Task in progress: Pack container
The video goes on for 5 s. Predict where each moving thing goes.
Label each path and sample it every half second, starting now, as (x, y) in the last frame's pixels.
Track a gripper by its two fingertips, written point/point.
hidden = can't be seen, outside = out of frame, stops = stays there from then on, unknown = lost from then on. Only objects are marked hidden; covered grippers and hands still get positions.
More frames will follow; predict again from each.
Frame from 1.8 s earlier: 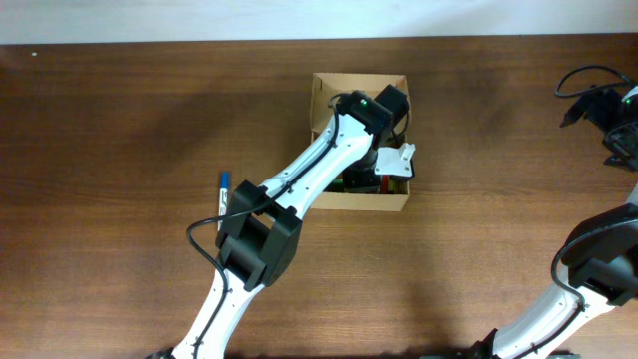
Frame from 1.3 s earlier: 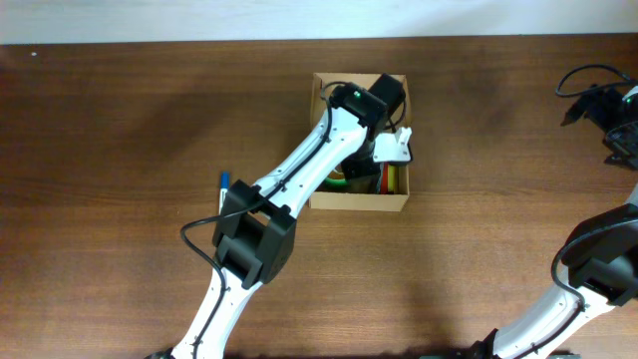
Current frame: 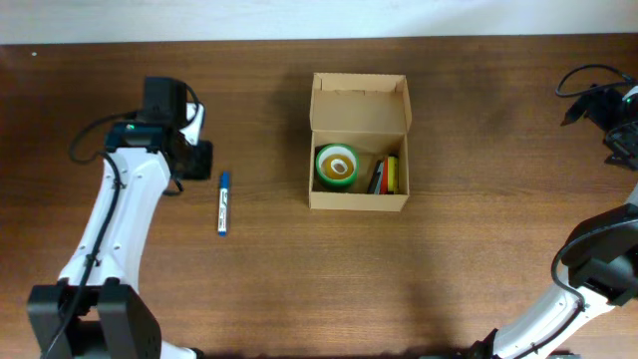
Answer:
blue and white marker: (223, 203) (225, 203) (227, 203) (228, 203) (223, 143) (268, 96) (333, 124) (362, 160) (363, 181) (360, 188) (358, 190)
robot's left gripper: (185, 167)/(199, 168) (203, 196)/(216, 196) (223, 202)/(236, 202) (228, 204)/(230, 204) (228, 168)/(230, 168) (246, 56)/(247, 58) (347, 122)/(348, 124) (370, 164)/(370, 166) (363, 182)/(363, 184) (357, 186)/(358, 194) (357, 183)/(357, 183)

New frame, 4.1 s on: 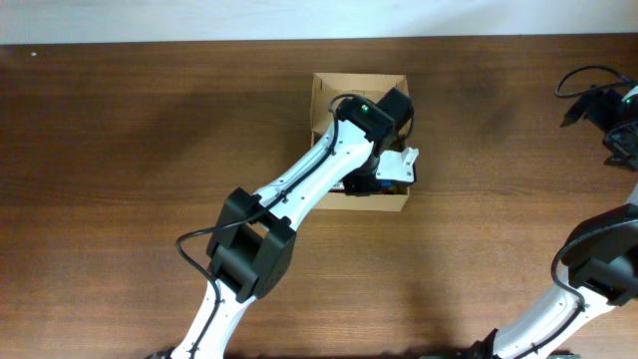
robot's left gripper: (360, 186)/(360, 187) (357, 183)/(359, 195) (356, 181)/(356, 181) (324, 91)/(324, 91) (214, 54)/(214, 54) (265, 84)/(265, 84) (283, 98)/(283, 98) (306, 96)/(306, 96) (308, 91)/(308, 91) (310, 99)/(310, 99) (321, 97)/(321, 97)
robot's right gripper: (564, 125)/(605, 160) (564, 125)/(605, 160) (564, 124)/(606, 159) (563, 118)/(603, 153) (557, 85)/(558, 86) (444, 114)/(444, 114) (421, 116)/(421, 116) (408, 113)/(408, 113) (406, 107)/(406, 107) (404, 106)/(404, 106) (399, 108)/(399, 108)

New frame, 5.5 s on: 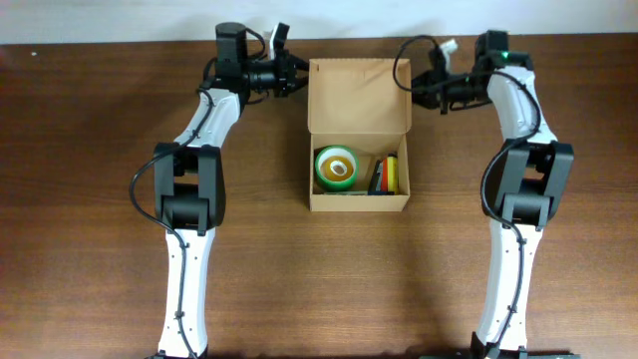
cardboard box with hinged lid: (359, 135) (360, 135) (360, 136) (361, 137) (361, 142) (362, 148) (362, 158) (362, 169) stops
robot's left gripper: (323, 70)/(323, 70) (325, 77)/(325, 77) (327, 68)/(327, 68) (322, 74)/(322, 74) (328, 82)/(328, 82) (324, 90)/(324, 90) (329, 97)/(329, 97) (327, 124)/(327, 124) (307, 121)/(307, 121) (255, 87)/(255, 87) (305, 139)/(305, 139)
robot's right gripper: (397, 90)/(397, 90) (403, 80)/(403, 80) (401, 84)/(401, 84) (407, 78)/(407, 78) (402, 87)/(402, 87) (407, 78)/(407, 78) (411, 84)/(411, 84) (411, 101)/(411, 101) (404, 134)/(404, 134) (438, 175)/(438, 175) (415, 171)/(415, 171)

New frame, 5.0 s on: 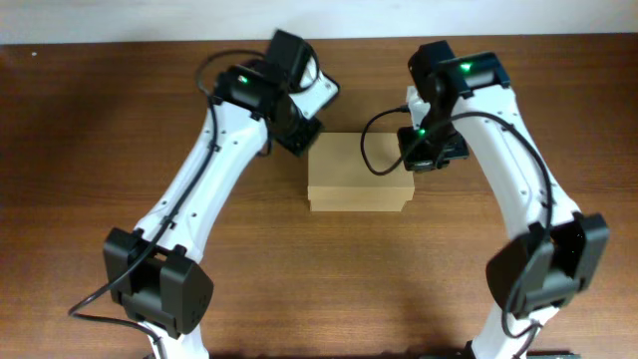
robot's left gripper: (303, 136)/(303, 136) (315, 165)/(315, 165) (315, 176)/(315, 176) (285, 92)/(292, 96) (99, 64)/(127, 65) (69, 74)/(127, 72) stops
robot's right gripper: (416, 170)/(416, 170) (409, 174)/(409, 174) (407, 176)/(407, 176) (422, 113)/(422, 113) (534, 83)/(541, 85) (509, 83)/(562, 98) (509, 83)/(562, 98) (479, 10)/(534, 17) (496, 110)/(564, 111) (477, 198)/(537, 196) (466, 202)/(523, 200)

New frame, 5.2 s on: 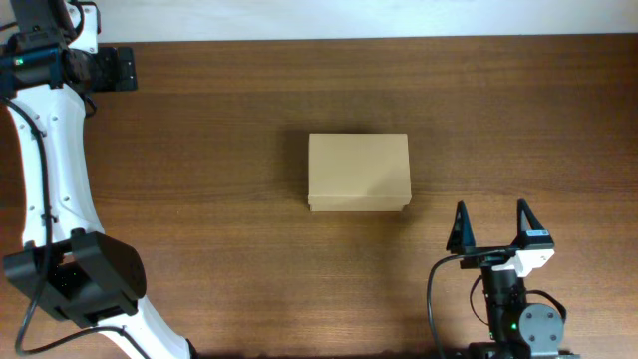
robot's left gripper: (70, 74)/(128, 72) (70, 74)/(128, 72) (70, 74)/(128, 72) (54, 66)/(118, 64) (125, 159)/(192, 166) (168, 204)/(227, 216) (180, 223)/(233, 235) stops
robot's right gripper: (462, 203)/(518, 201) (455, 208)/(508, 207) (450, 215)/(501, 215) stops

